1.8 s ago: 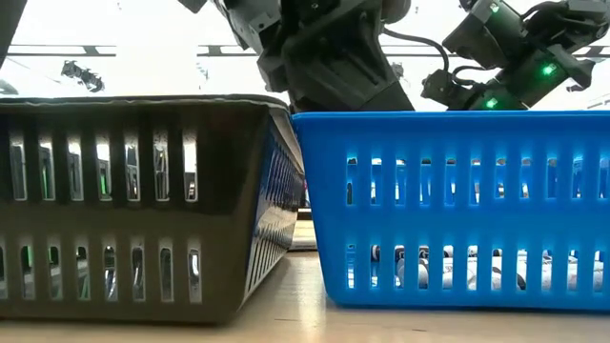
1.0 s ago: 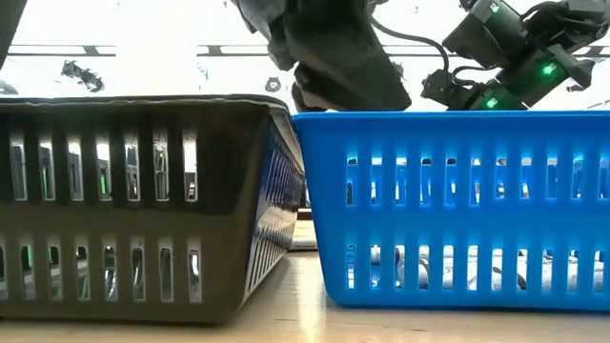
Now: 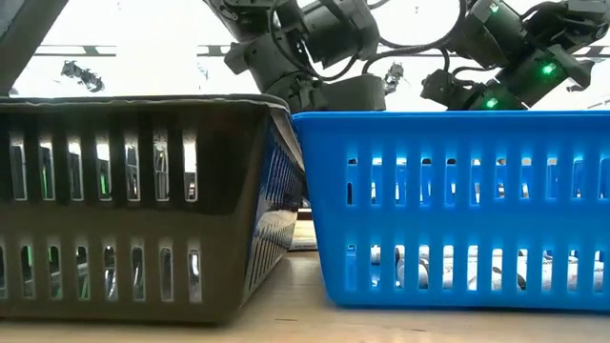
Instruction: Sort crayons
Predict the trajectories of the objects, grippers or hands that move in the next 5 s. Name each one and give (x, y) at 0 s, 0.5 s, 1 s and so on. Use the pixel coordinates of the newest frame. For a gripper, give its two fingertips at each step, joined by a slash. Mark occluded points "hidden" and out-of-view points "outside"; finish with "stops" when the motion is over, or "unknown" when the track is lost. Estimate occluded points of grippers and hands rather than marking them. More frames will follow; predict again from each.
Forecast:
robot's left gripper: (361, 220)/(350, 229) (350, 237)/(338, 243) (327, 246)/(326, 246) (307, 191)/(307, 192) (297, 179)/(297, 179) (347, 149)/(347, 149) (369, 134)/(369, 134) (370, 133)/(371, 133) (354, 134)/(356, 135) (337, 128)/(335, 129) (343, 120)/(342, 119)
robot's right gripper: (411, 174)/(416, 173) (411, 175)/(417, 174) (411, 176)/(416, 175) (409, 177)/(414, 176) (390, 122)/(389, 125) (395, 113)/(392, 115) (397, 116)/(393, 118) (399, 124)/(398, 124) (406, 129)/(404, 129) (514, 96)/(507, 100) outside

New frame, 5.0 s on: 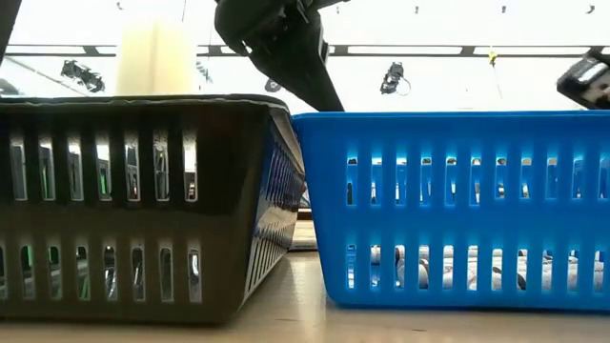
robot's left gripper: (343, 120)/(342, 119) (354, 120)/(354, 119) (382, 148)/(380, 151) (372, 200)/(365, 206) (371, 213)/(364, 219) (365, 232)/(357, 238) (361, 237)/(353, 243) (339, 243)/(338, 243) (333, 191)/(333, 191) (351, 181)/(350, 181) (366, 160)/(366, 160)
robot's right gripper: outside outside (607, 63)/(577, 82) (482, 121)/(475, 126) (479, 128)/(472, 131) (479, 127)/(472, 131) (480, 127)/(472, 131) (481, 125)/(473, 129) (526, 194)/(531, 190) (521, 201)/(526, 199) (457, 143)/(455, 146)

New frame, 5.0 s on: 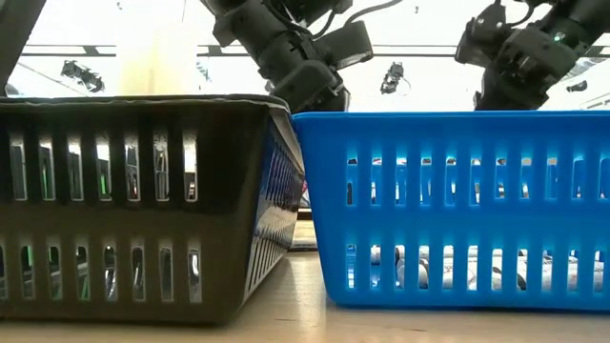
robot's left gripper: (366, 160)/(366, 160) (393, 132)/(393, 132) (393, 131)/(394, 131) (393, 130)/(395, 132) (388, 139)/(386, 140) (372, 152)/(368, 152) (373, 151)/(370, 151) (377, 148)/(374, 148) (378, 147)/(375, 146) (334, 173)/(327, 175) (312, 157)/(300, 161)
robot's right gripper: (457, 143)/(455, 146) (439, 128)/(435, 132) (427, 117)/(424, 121) (428, 120)/(428, 121) (486, 136)/(482, 139) outside outside outside (542, 182)/(539, 186) (523, 207)/(528, 206) (507, 212)/(515, 211)

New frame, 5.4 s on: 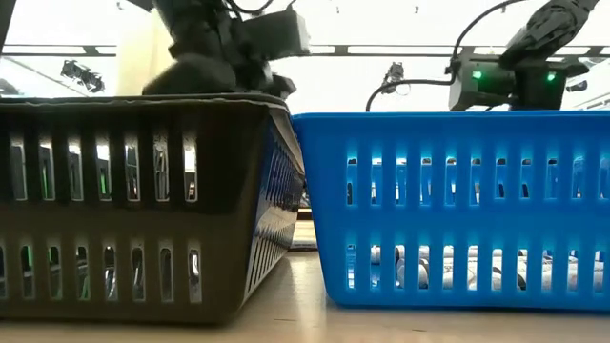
pink crayon: hidden hidden hidden hidden hidden (414, 39) (369, 10) (365, 10) (337, 23) (270, 37) (183, 54)
robot's left gripper: (287, 170)/(275, 178) (269, 128)/(262, 129) (269, 125)/(262, 125) (269, 126)/(262, 125) (280, 106)/(271, 100) (316, 25)/(311, 3) outside (368, 5)/outside (366, 20)/(367, 19) (256, 52)/(248, 42) (179, 102)/(162, 101)
robot's right gripper: (506, 222)/(513, 220) (507, 230)/(513, 228) (511, 230)/(512, 230) (500, 211)/(501, 211) (431, 94)/(430, 99) outside outside outside outside (396, 38)/(386, 55) (392, 42)/(383, 56)

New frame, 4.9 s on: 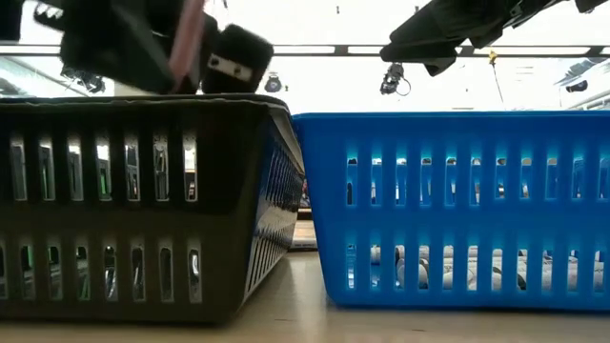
black slotted basket: (143, 208) (143, 208) (144, 208) (144, 208) (144, 208) (126, 207) (122, 205) (128, 205) stops
pink crayon: (188, 40) (174, 81) hidden hidden hidden hidden hidden (81, 276) (55, 272) stops
robot's left gripper: (191, 91)/(175, 87) (193, 144)/(164, 151) (230, 143)/(176, 149) (226, 174)/(183, 171) (222, 216)/(187, 216) (199, 256)/(173, 260) (204, 199)/(196, 197) (144, 153)/(123, 147) (165, 170)/(101, 170) (319, 138)/(291, 148) (350, 202)/(344, 203)
robot's right gripper: (392, 42)/(383, 56) (392, 41)/(383, 55) (393, 43)/(384, 57) (394, 49)/(386, 62) (391, 67)/(384, 79) (388, 70)/(381, 81) (387, 68)/(380, 79) (389, 67)/(381, 79) (392, 66)/(383, 78) (393, 66)/(384, 78) (405, 93)/(396, 100)

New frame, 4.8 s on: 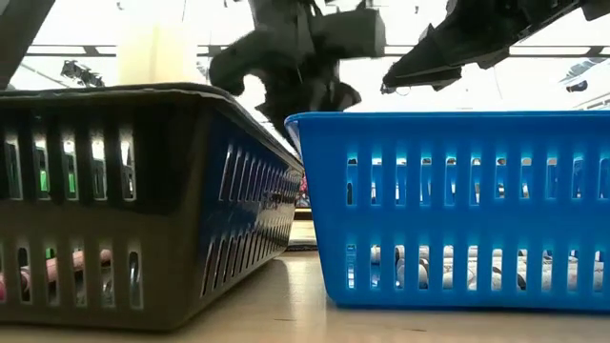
black slotted basket: (129, 205) (129, 205) (121, 207) (116, 208) stops
pink crayon: (55, 272) (55, 272) (41, 269) (31, 267) stops
black crayon in gray wrapper: (294, 245) (294, 245) (294, 245) (294, 245) (300, 242) hidden (252, 119) (135, 50) (52, 30) hidden hidden
robot's left gripper: (333, 173)/(320, 174) (363, 198)/(362, 196) (344, 233)/(347, 236) (338, 246)/(338, 252) (337, 248)/(337, 248) (321, 201)/(321, 202) (262, 126)/(262, 126) (165, 60)/(164, 60) (83, 53)/(80, 52) outside outside
robot's right gripper: (396, 72)/(386, 82) (421, 98)/(414, 102) (433, 86)/(425, 91) (432, 84)/(424, 89) (432, 84)/(424, 89) (431, 83)/(423, 88) (436, 79)/(427, 85) (432, 70)/(423, 78) (431, 67)/(422, 75) (428, 63)/(420, 72) (426, 62)/(418, 70)

